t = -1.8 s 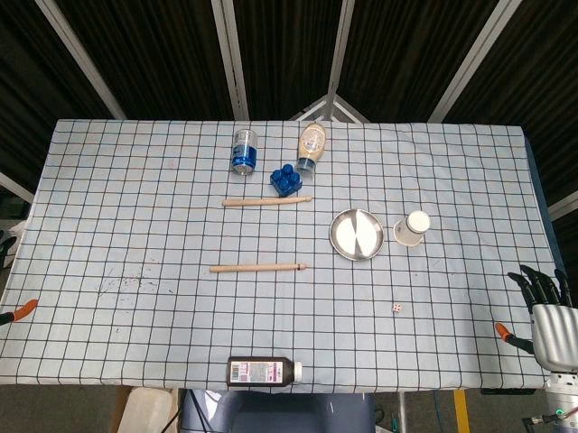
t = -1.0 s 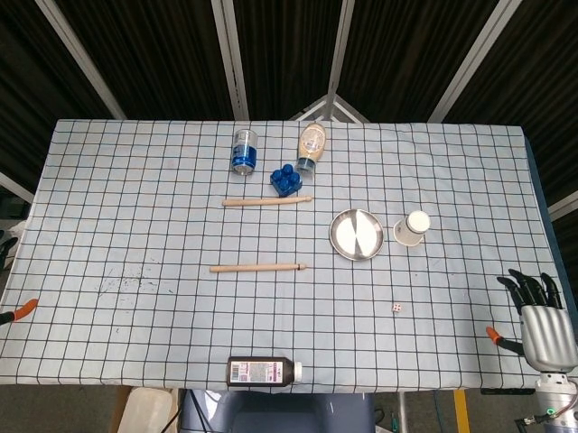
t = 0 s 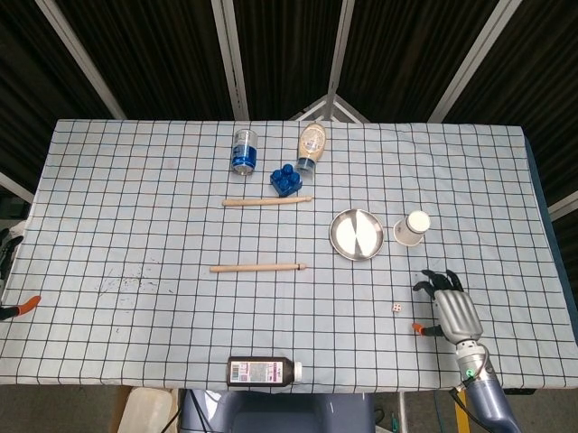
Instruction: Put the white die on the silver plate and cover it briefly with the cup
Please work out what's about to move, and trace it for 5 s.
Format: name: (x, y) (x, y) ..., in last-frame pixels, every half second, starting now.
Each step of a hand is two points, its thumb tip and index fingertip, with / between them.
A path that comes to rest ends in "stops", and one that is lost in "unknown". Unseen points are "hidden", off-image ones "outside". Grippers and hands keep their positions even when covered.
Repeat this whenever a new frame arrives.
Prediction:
white die: (396, 308) (396, 308) (396, 308) (396, 308) (396, 308) (397, 309) (397, 308) (384, 290) (360, 267) (349, 248) (353, 236)
right robot hand: (413, 326)/(414, 290) (401, 319)/(401, 291) (397, 310)/(396, 294) (396, 312)/(395, 296) (396, 314)/(394, 299) (396, 313)/(396, 304) (396, 312)/(397, 303) (384, 295)/(384, 286) (361, 271)/(360, 262) (350, 253)/(348, 243) (353, 241)/(351, 231)

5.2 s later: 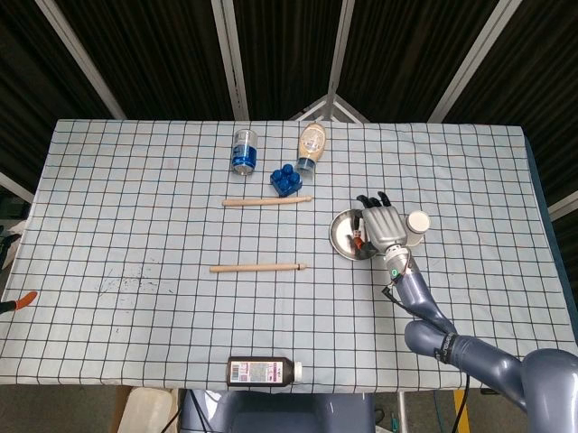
white paper cup: (411, 228) (411, 228) (411, 228) (411, 228) (411, 228) (411, 229) (410, 229) (398, 231) (369, 232) (357, 235) (353, 228)
left robot hand: (36, 292)/(20, 235) (36, 292)/(20, 235) (38, 293)/(22, 236) (39, 294)/(25, 239) (39, 293)/(25, 241) (39, 293)/(26, 242) stops
right robot hand: (357, 238)/(356, 229) (358, 242)/(356, 231) (373, 243)/(374, 205) (414, 243)/(412, 199) (414, 245)/(411, 201) (412, 240)/(410, 205) (412, 235)/(411, 211) (400, 236)/(398, 213) (372, 238)/(368, 215) (359, 240)/(354, 218) (354, 233)/(350, 212)

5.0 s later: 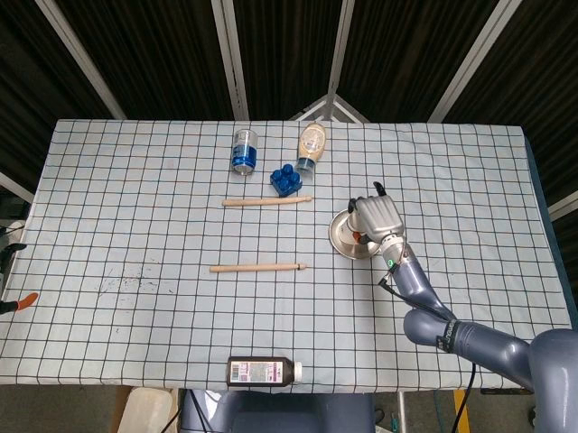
white paper cup: (353, 228) (370, 221) (363, 237) (351, 236) (356, 231) (354, 239) (356, 235) (367, 234) (380, 231) (413, 219) (426, 235)
silver plate: (355, 234) (356, 234) (357, 236) (353, 240) (355, 241) (354, 244) (351, 246) stops
right robot hand: (354, 233)/(350, 212) (372, 227)/(368, 205) (364, 243)/(358, 221) (353, 242)/(347, 221) (358, 238)/(353, 217) (353, 246)/(348, 227) (354, 242)/(349, 223) (366, 241)/(361, 222) (379, 239)/(375, 219) (411, 227)/(408, 207) (424, 242)/(422, 216)

